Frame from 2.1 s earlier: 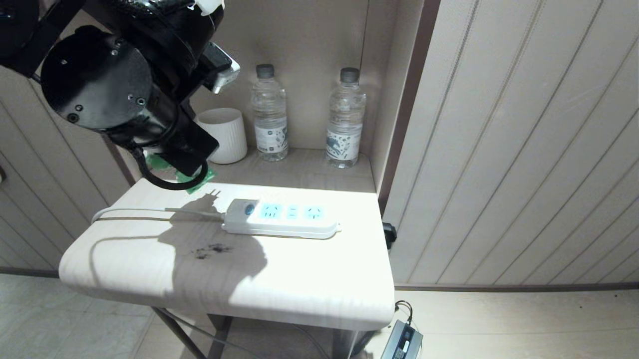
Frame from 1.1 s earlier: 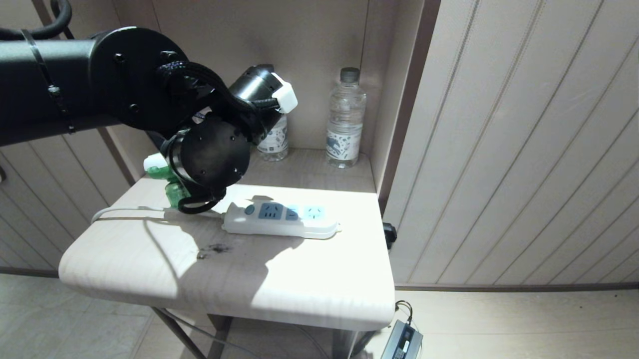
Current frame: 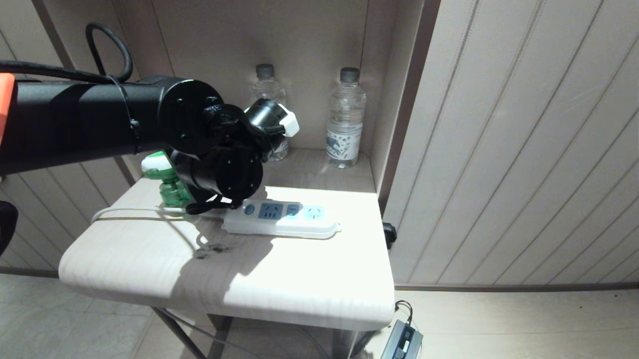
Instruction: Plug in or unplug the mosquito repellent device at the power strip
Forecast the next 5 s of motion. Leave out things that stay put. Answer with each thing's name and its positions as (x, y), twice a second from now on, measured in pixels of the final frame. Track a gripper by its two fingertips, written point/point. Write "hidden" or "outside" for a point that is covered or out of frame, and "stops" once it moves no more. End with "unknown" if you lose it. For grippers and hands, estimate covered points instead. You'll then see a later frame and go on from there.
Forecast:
robot's left gripper: (173, 146)/(184, 165) (182, 149)/(194, 166) (180, 145)/(198, 173) (179, 137)/(206, 178) (182, 119)/(222, 163) (168, 75)/(232, 119) (64, 32)/(113, 55) outside/(2, 78) (110, 217)/(112, 217) (155, 206)/(157, 206) (167, 194)/(168, 194)

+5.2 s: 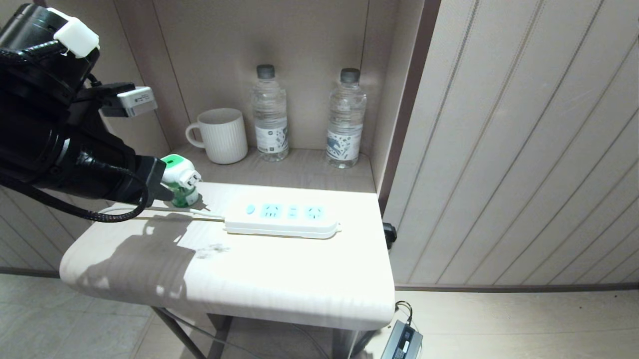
robot's left gripper: (171, 195)/(172, 196) (185, 189)/(186, 189) (194, 185)/(195, 185) (202, 180)/(203, 180) (214, 173)/(215, 173) (222, 165)/(223, 165) (229, 157)/(230, 157) (221, 154)/(222, 154) (218, 151)/(219, 152) (220, 138)/(221, 138) (170, 110)/(171, 110)

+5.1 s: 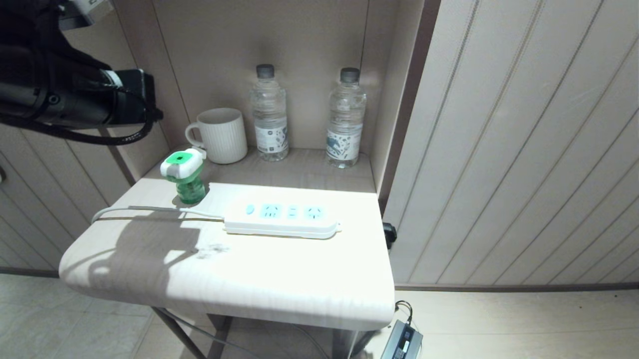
green and white mosquito repellent device: (185, 175) (185, 175) (185, 175) (185, 175) (185, 175) (185, 175) (185, 175) (185, 175) (185, 175) (186, 175) (158, 164)
robot's left gripper: (161, 114)/(162, 114) (139, 144)/(141, 144) (120, 133)/(122, 133) (126, 141)/(164, 135) (122, 125)/(177, 123) (139, 135)/(197, 139) (148, 145)/(206, 148) (160, 154)/(216, 156) (166, 158)/(220, 160) (173, 159)/(216, 160) (179, 163)/(206, 164)

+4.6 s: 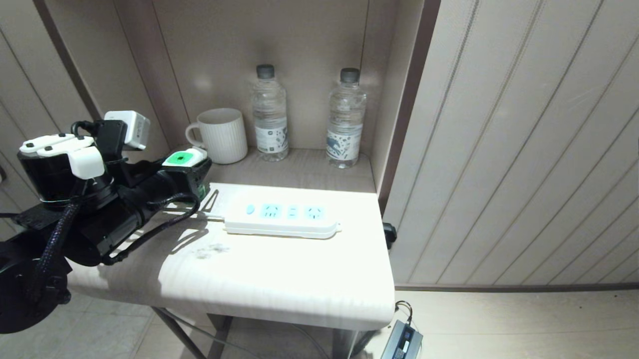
green and white mosquito repellent device: (187, 175) (151, 162) (121, 151) hidden hidden (2, 281) (19, 285) (38, 290) (57, 294) (83, 304) (95, 305)
robot's left gripper: (177, 160)/(212, 161) (177, 164)/(204, 165) (89, 127)/(126, 127) outside outside outside (20, 254)/(62, 249) (52, 261)/(95, 256) (65, 261)/(107, 257) (97, 272)/(139, 270) (108, 275)/(150, 273)

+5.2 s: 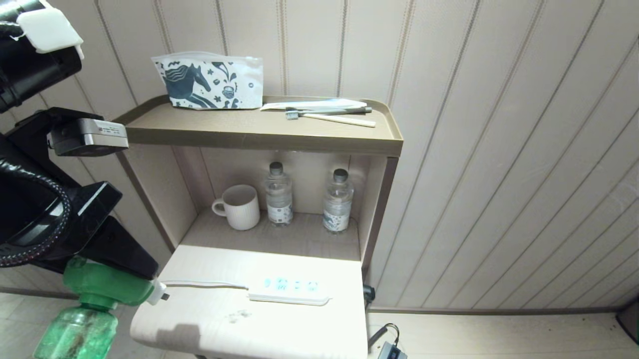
green and white mosquito repellent device: (98, 305) (92, 309) (103, 303) (115, 285) (87, 294) (131, 289) (190, 290) (242, 287) (266, 287) (271, 287) (276, 287)
robot's left gripper: (108, 277)/(151, 273) (93, 285)/(141, 276) (106, 280)/(151, 271) (139, 254)/(176, 248) (77, 268)/(121, 269) (138, 268)/(178, 269) (186, 280)/(223, 276) (233, 278)/(264, 269) (254, 285)/(283, 276) (262, 285)/(288, 276) (266, 281)/(291, 272)

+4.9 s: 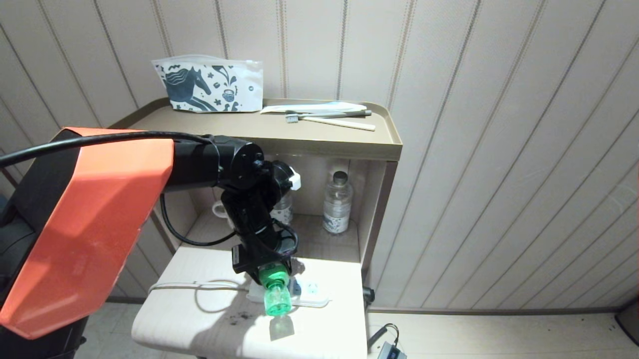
robot's left gripper: (265, 282)/(291, 273) (267, 277)/(292, 269) (266, 279)/(291, 270) (268, 282)/(293, 273) (268, 284)/(293, 276) (269, 286)/(293, 280) (270, 288)/(295, 283) (267, 284)/(304, 276) (262, 268)/(307, 258) (257, 253)/(288, 248) (249, 262)/(250, 262)

